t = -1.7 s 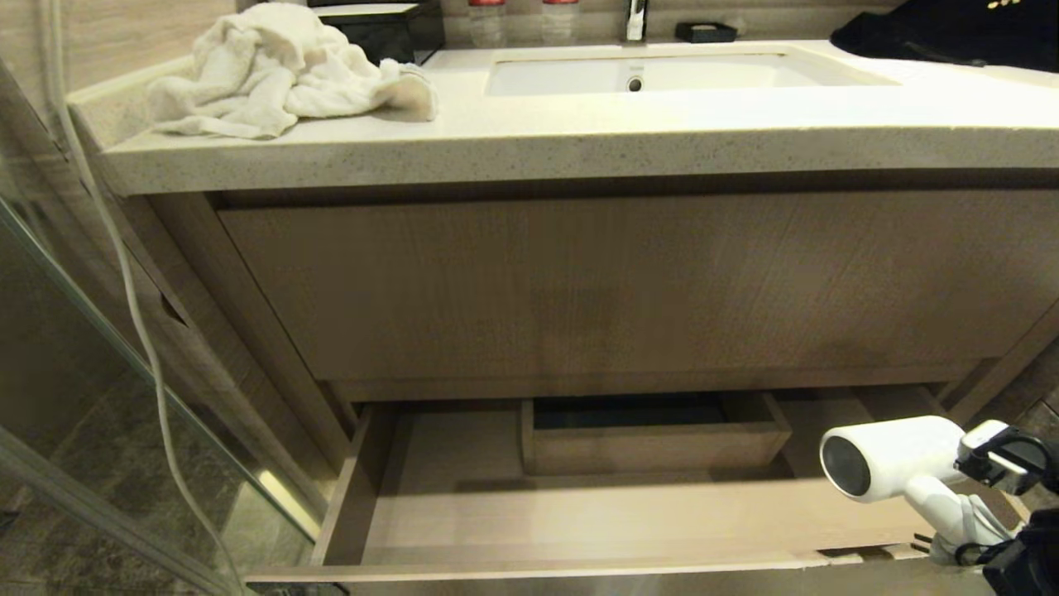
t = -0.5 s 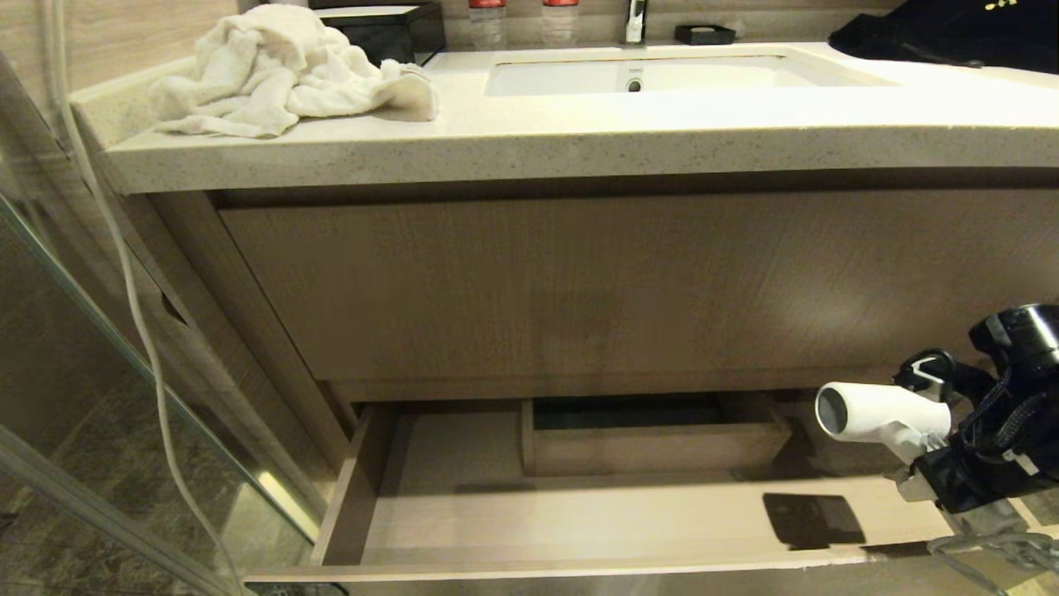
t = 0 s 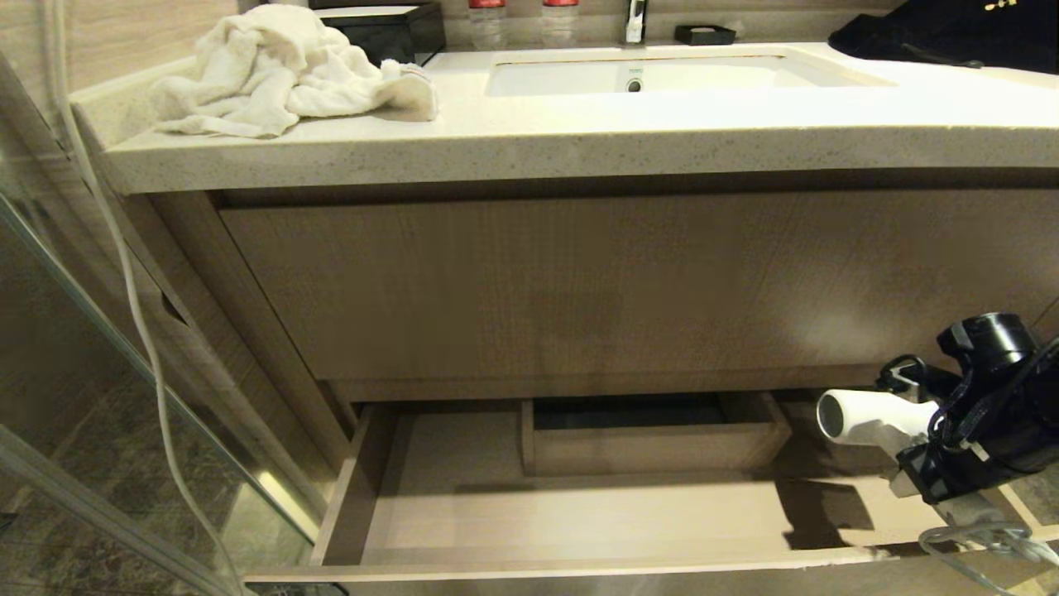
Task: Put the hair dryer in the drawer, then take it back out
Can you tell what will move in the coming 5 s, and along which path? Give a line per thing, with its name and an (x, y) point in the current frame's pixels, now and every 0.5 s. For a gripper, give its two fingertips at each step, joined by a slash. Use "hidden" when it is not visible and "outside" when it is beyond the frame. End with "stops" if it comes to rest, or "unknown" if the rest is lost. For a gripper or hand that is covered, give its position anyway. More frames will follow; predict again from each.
white hair dryer: (894, 440) (891, 442) (888, 443) (882, 443) (865, 437) (853, 437) (847, 438) stops
robot's right gripper: (889, 479)/(923, 467) (883, 473)/(916, 462) (881, 469)/(914, 459) (876, 467)/(908, 457) (859, 455)/(889, 447) (847, 452)/(876, 444) (840, 457)/(868, 449) (832, 458)/(865, 447) (836, 441)/(888, 424) (888, 447)/(931, 433) (984, 545)/(986, 545)

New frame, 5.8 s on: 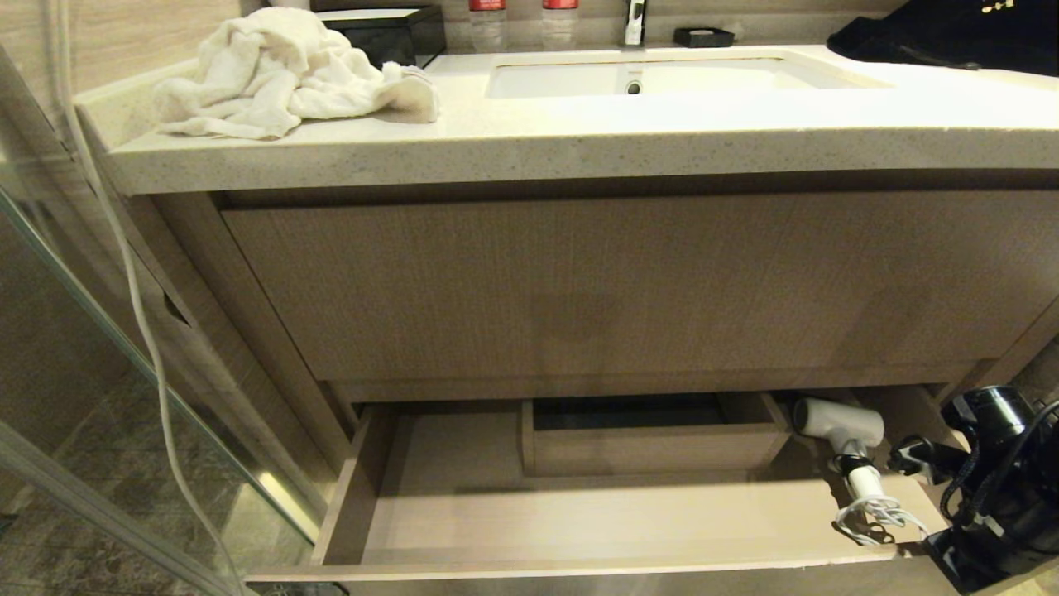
white hair dryer: (846, 442) (822, 411) hidden hidden hidden hidden hidden hidden hidden hidden hidden
wooden drawer: (657, 493) (655, 464) (647, 419) stops
robot's right gripper: (942, 561)/(944, 560) (895, 467)/(897, 466) (904, 452)/(906, 451) (981, 471)/(984, 470) outside outside outside outside outside outside outside

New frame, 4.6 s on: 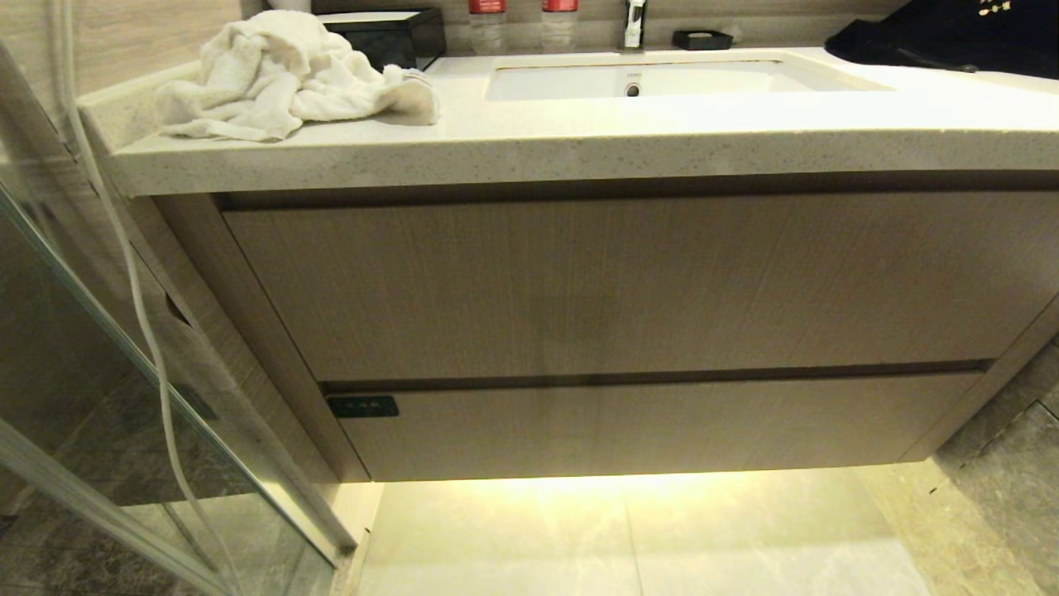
robot's right gripper: outside outside (865, 451)/(866, 450) (766, 445)/(769, 439) (719, 454)/(731, 408) (725, 495)/(727, 421) (714, 479)/(721, 401) (700, 456)/(713, 382) (694, 448)/(708, 378) (687, 440)/(701, 373) (685, 445)/(700, 379)

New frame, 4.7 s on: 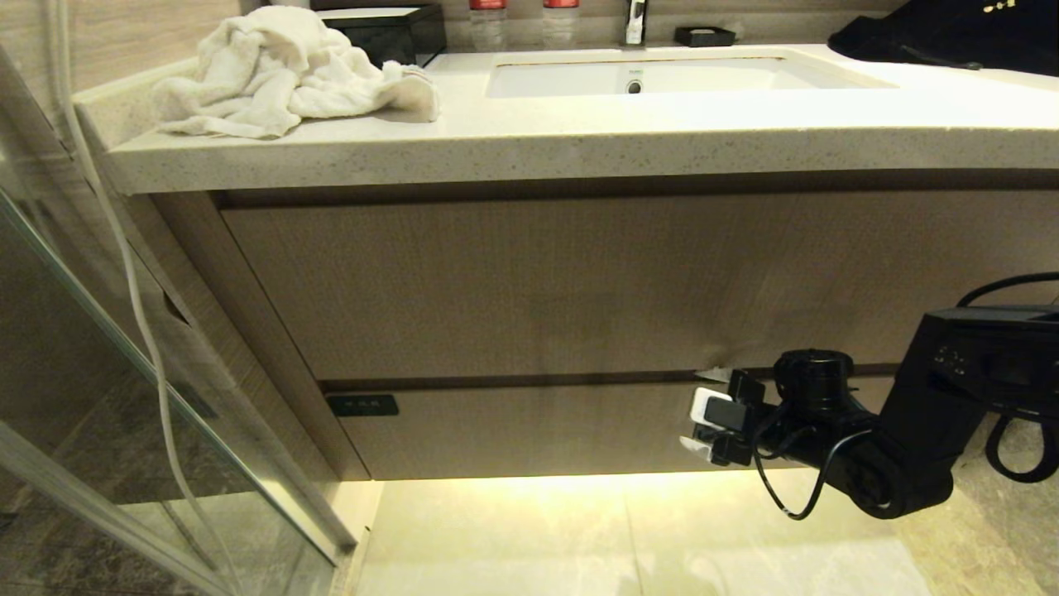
wooden drawer: (647, 419) (647, 419) (649, 425) (651, 444) (654, 461) (654, 467) (655, 473) (656, 484) (657, 493) stops
robot's right gripper: (683, 438)/(698, 372) (692, 458)/(705, 392) (718, 473)/(735, 408) (732, 500)/(747, 432) (743, 509)/(756, 437) (772, 523)/(783, 443) (768, 485)/(810, 425) (855, 451)/(882, 432) (909, 444)/(911, 443) (887, 426)/(919, 420) (859, 433)/(914, 427)

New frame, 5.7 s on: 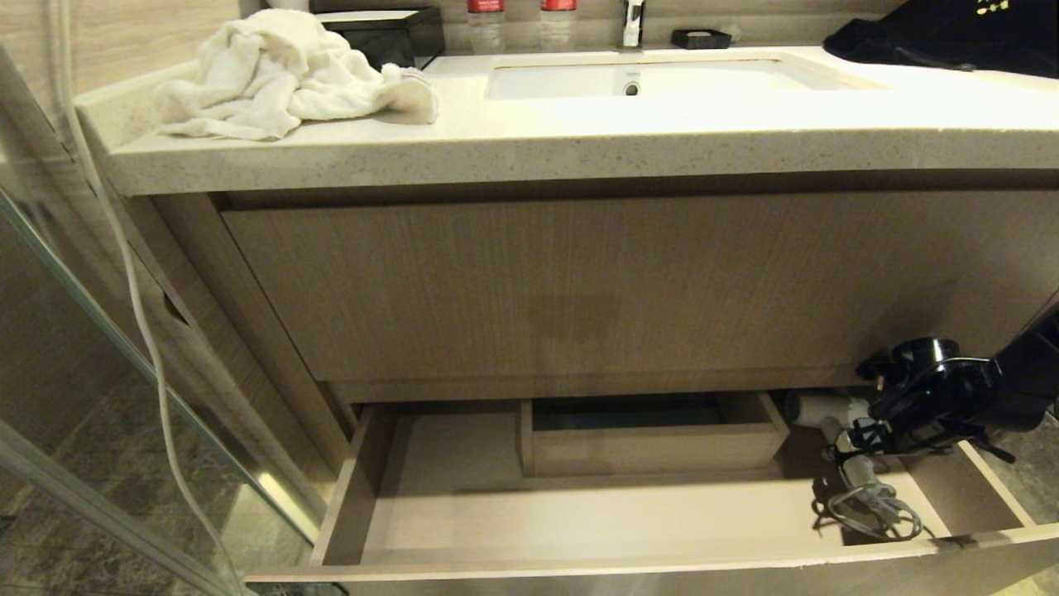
robot's right gripper: (830, 444)/(890, 439) (827, 443)/(886, 435) (846, 473)/(907, 459) (856, 489)/(917, 474) (848, 476)/(908, 463) (837, 466)/(894, 454) (833, 463)/(889, 452) (824, 456)/(877, 444) (819, 460)/(871, 449) (815, 460)/(866, 448) (828, 459)/(853, 453)

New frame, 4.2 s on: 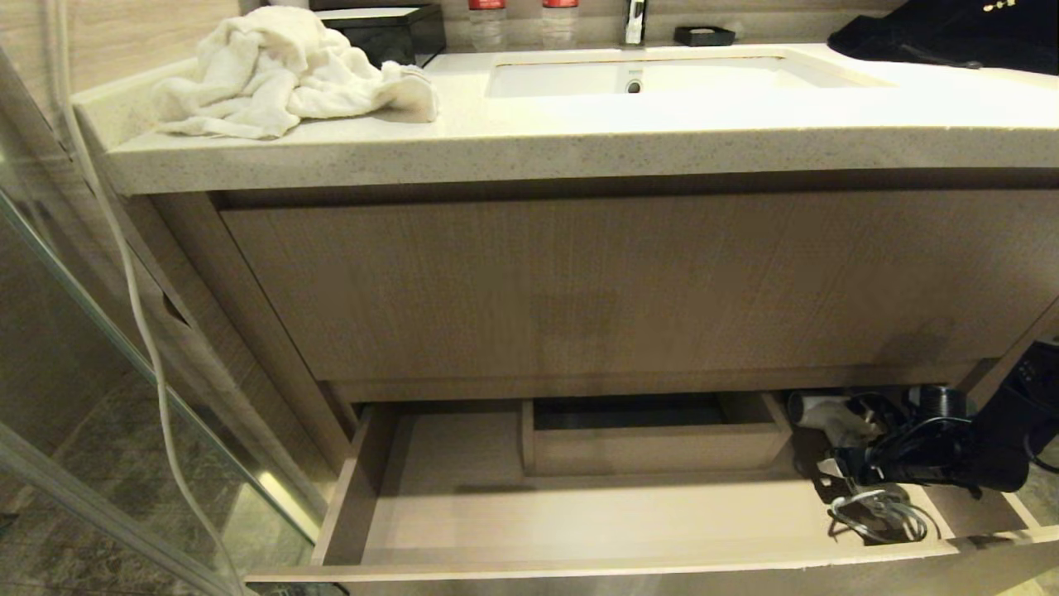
white hair dryer: (842, 437) (844, 437) (852, 434) (860, 431) (867, 437) (872, 446) (880, 444) (891, 440) (905, 432) (920, 420) (935, 405)
robot's right gripper: (817, 459)/(869, 447) (819, 460)/(861, 450) (831, 460)/(855, 454) (844, 450)/(869, 443) (852, 460)/(876, 451) (868, 478)/(891, 466) (878, 475)/(902, 462) (891, 476)/(915, 463) (903, 468)/(929, 454) (919, 470)/(947, 454) (936, 454)/(966, 437)

